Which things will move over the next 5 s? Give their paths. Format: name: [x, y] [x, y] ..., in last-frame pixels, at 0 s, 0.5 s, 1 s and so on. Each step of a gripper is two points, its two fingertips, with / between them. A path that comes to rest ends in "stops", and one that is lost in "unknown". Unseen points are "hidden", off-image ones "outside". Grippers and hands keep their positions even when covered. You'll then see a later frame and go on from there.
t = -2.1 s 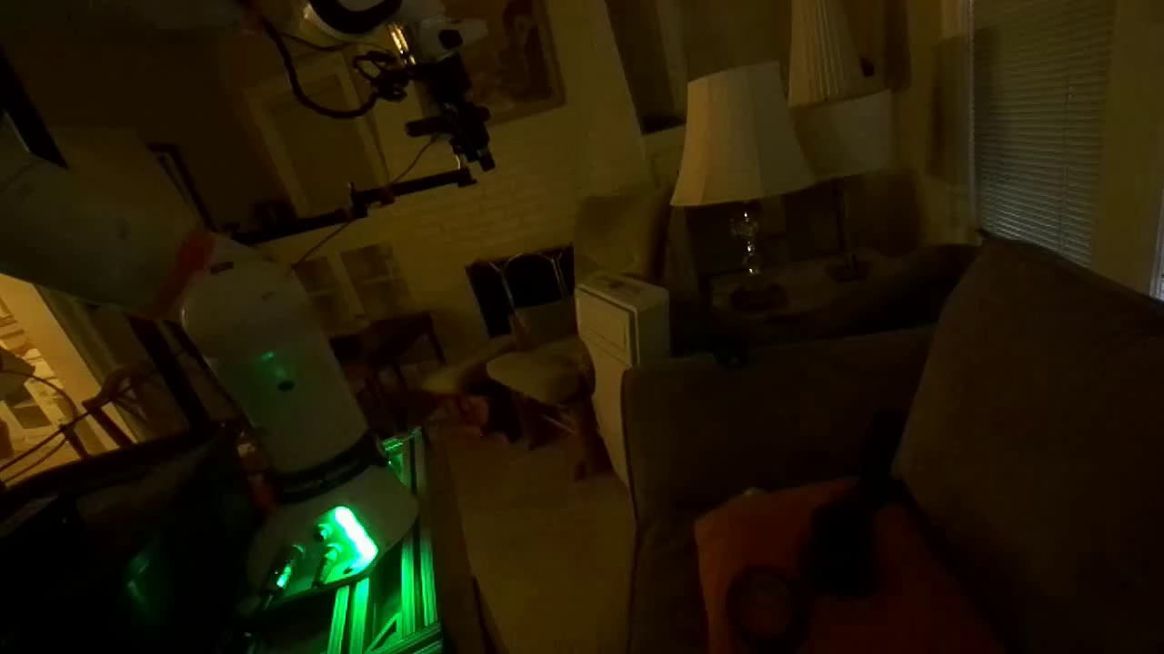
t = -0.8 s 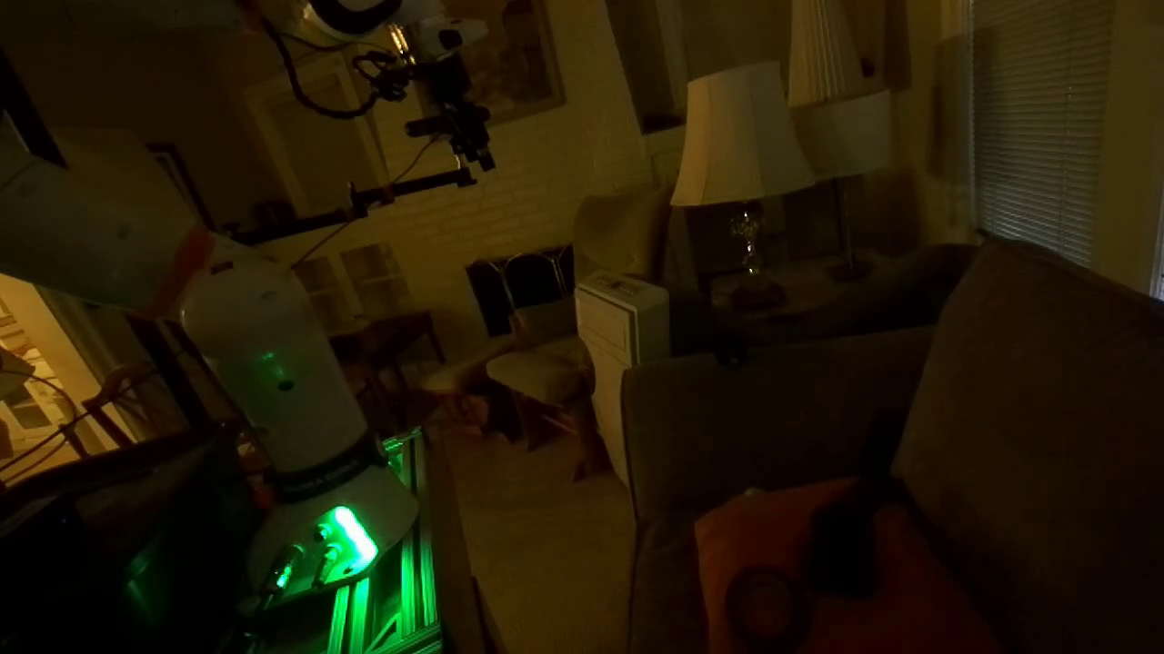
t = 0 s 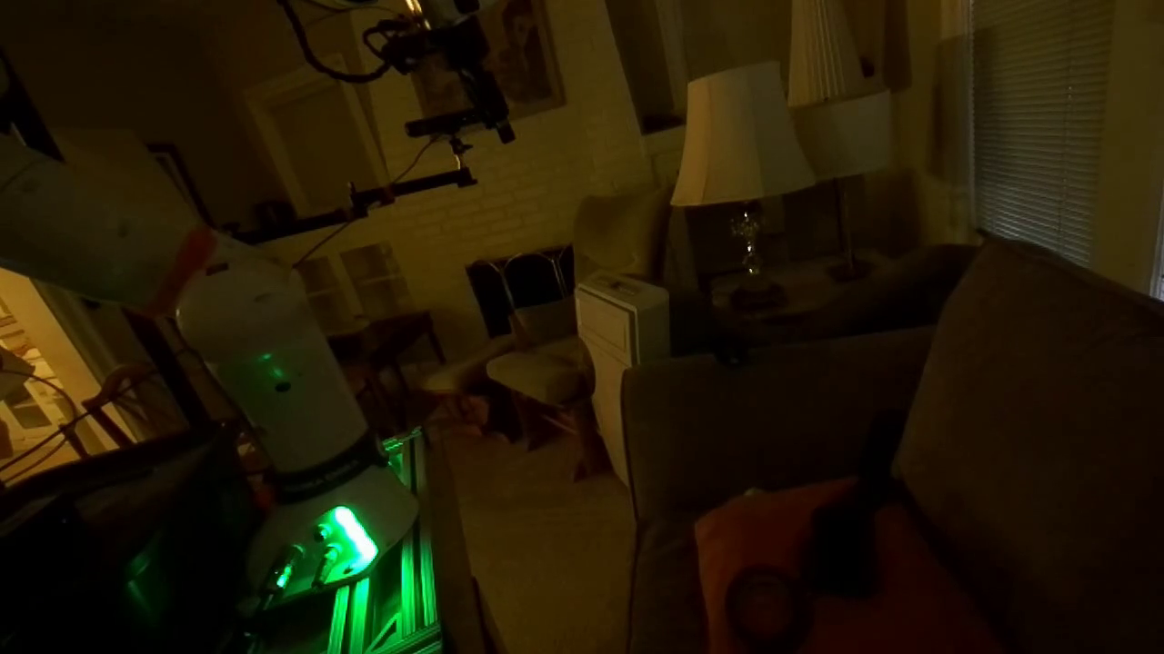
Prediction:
gripper: [511, 142]/[496, 130] [550, 109]/[535, 87] [616, 92]/[603, 64] [665, 104]/[658, 67] [681, 98]/[673, 63] [684, 96]/[675, 61] [737, 140]/[735, 97] [776, 197]/[770, 160] [782, 258]/[773, 227] [784, 256]/[774, 225] [789, 275]/[776, 240]

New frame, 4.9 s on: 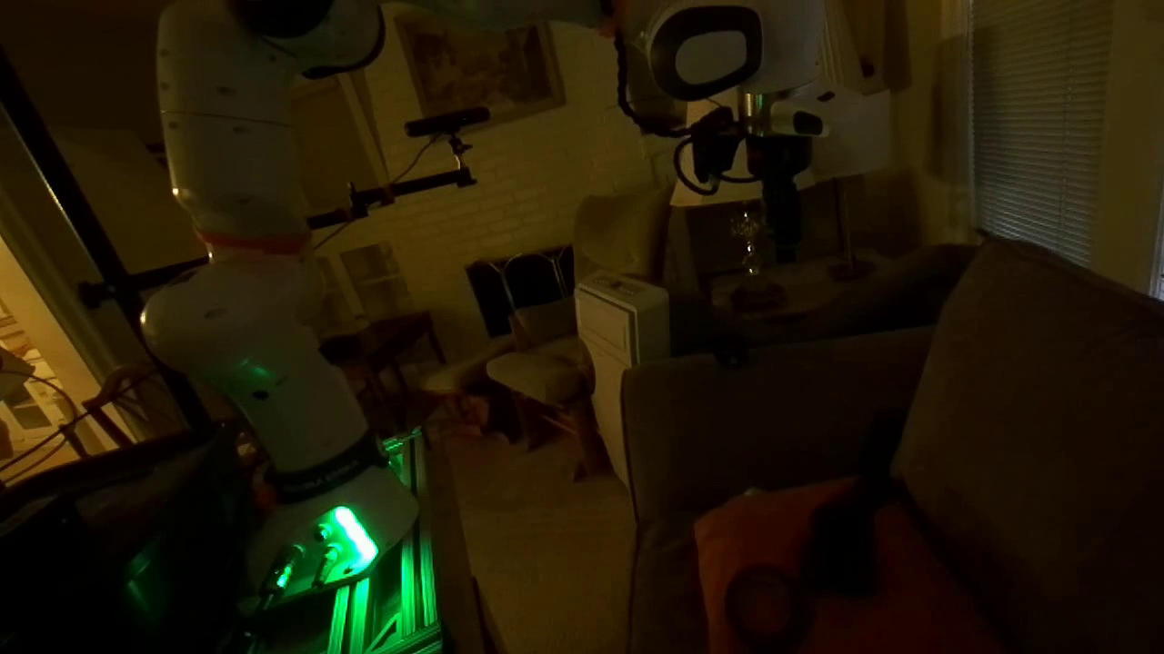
gripper: [786, 262]/[776, 230] [788, 311]/[768, 273] [771, 334]/[749, 296] [774, 335]/[752, 298] [774, 336]/[752, 299] [771, 352]/[748, 314] [762, 354]/[743, 315] [741, 357]/[723, 317] [742, 357]/[724, 317] [785, 349]/[759, 313] [770, 360]/[741, 326]

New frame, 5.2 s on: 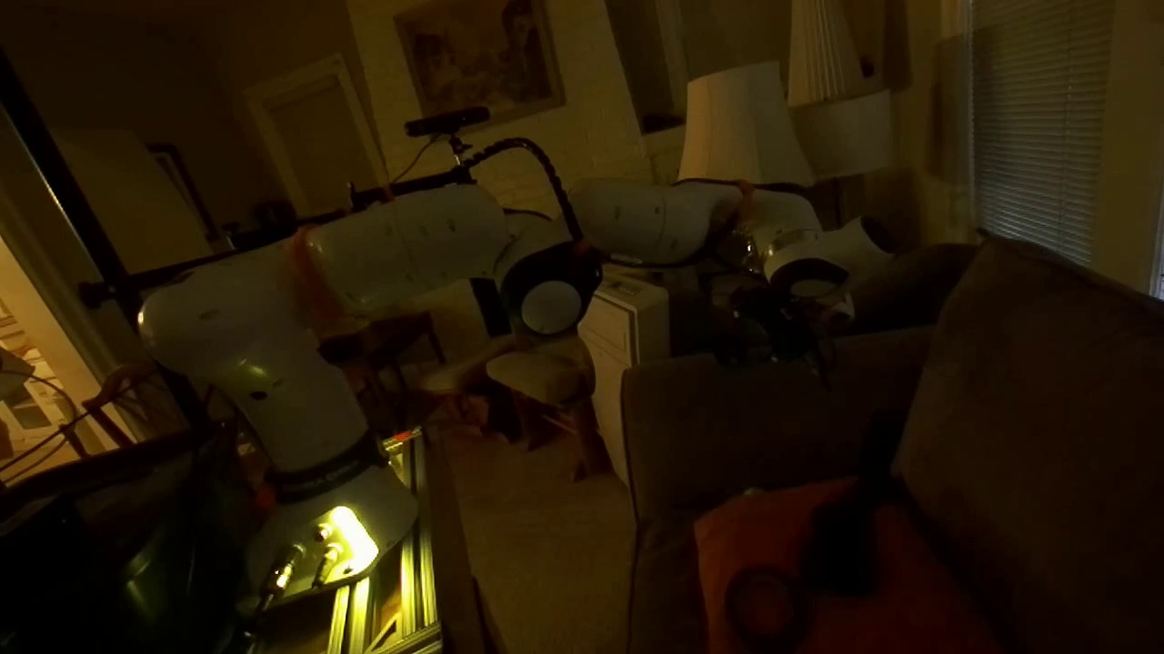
gripper: [764, 361]/[735, 329] [760, 359]/[732, 327] [751, 363]/[725, 329] [733, 370]/[710, 335] [750, 368]/[726, 333] [779, 376]/[752, 342] [764, 379]/[739, 345] [741, 378]/[719, 343] [726, 375]/[705, 340] [728, 379]/[708, 344] [743, 383]/[720, 348]

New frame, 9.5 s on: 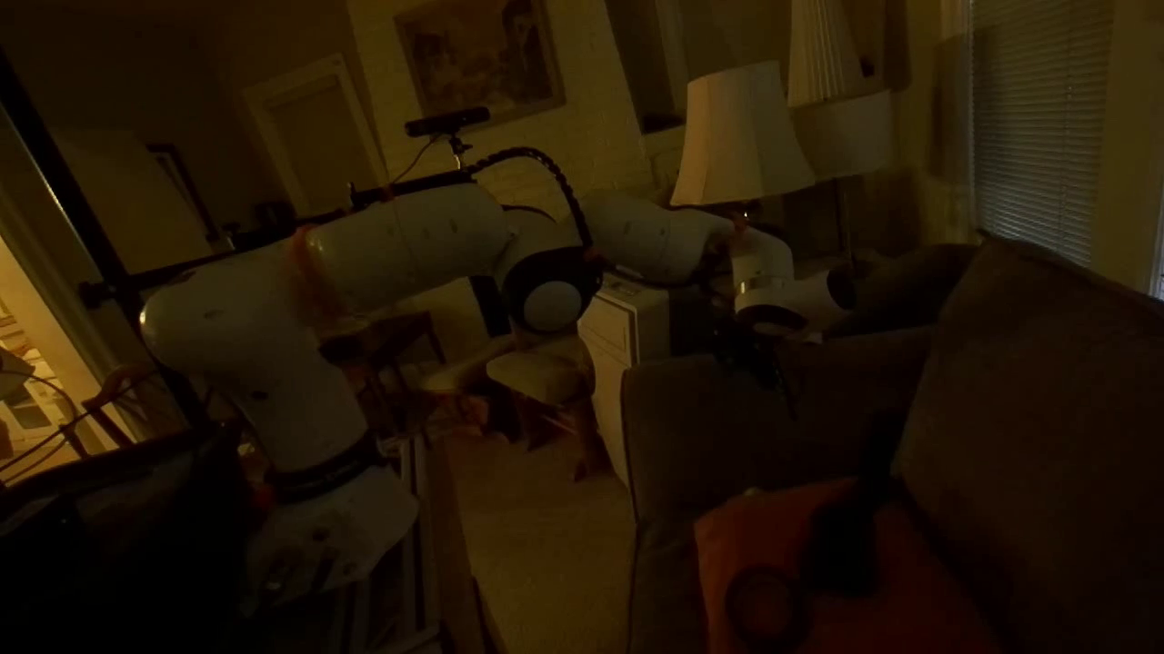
gripper: [737, 367]/[715, 342] [736, 370]/[716, 345] [726, 367]/[716, 353] [717, 359]/[716, 357] [711, 356]/[710, 354] [703, 343]/[702, 341] [735, 336]/[734, 334] [759, 361]/[757, 359] [757, 359]/[756, 357] [760, 371]/[759, 369] [739, 393]/[738, 391]

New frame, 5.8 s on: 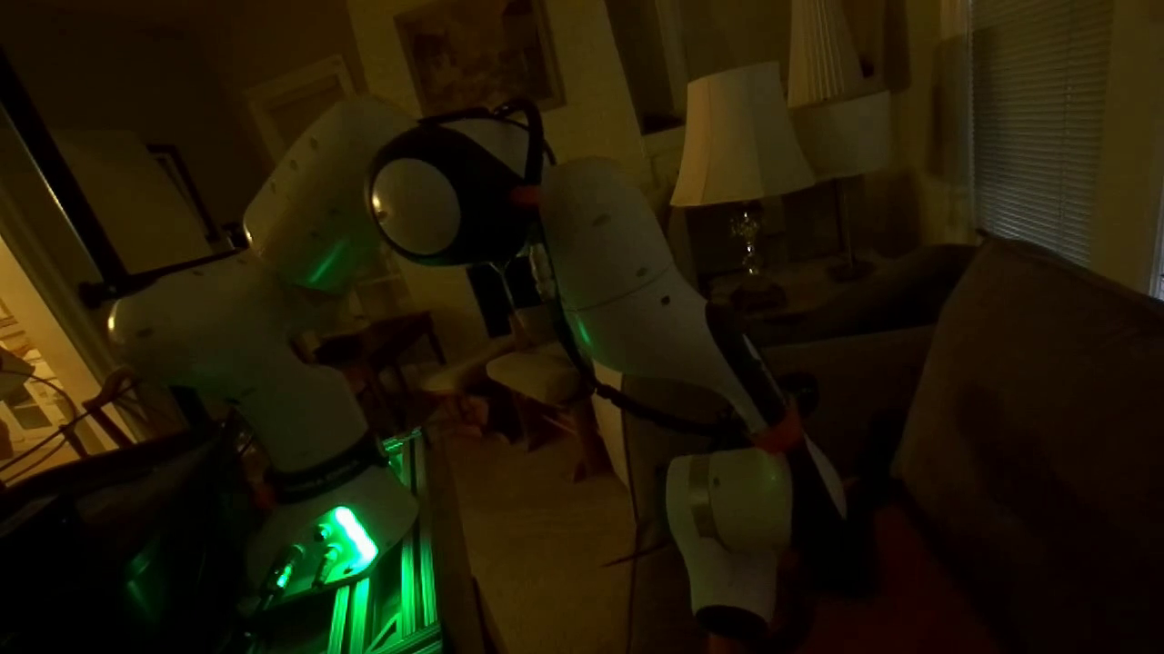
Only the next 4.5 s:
small black object: [793, 391] [802, 408] [811, 426] [819, 446] [822, 454] [823, 458] [825, 474] [829, 497] [835, 514] [840, 529]
gripper: [743, 411]/[741, 408] [743, 410]/[742, 408] [751, 422]/[750, 420] [770, 463]/[770, 460] [774, 464]/[774, 461] [772, 463]/[771, 460] [767, 472]/[767, 469] [775, 499]/[774, 496] [785, 491]/[784, 488] [796, 480]/[795, 477]

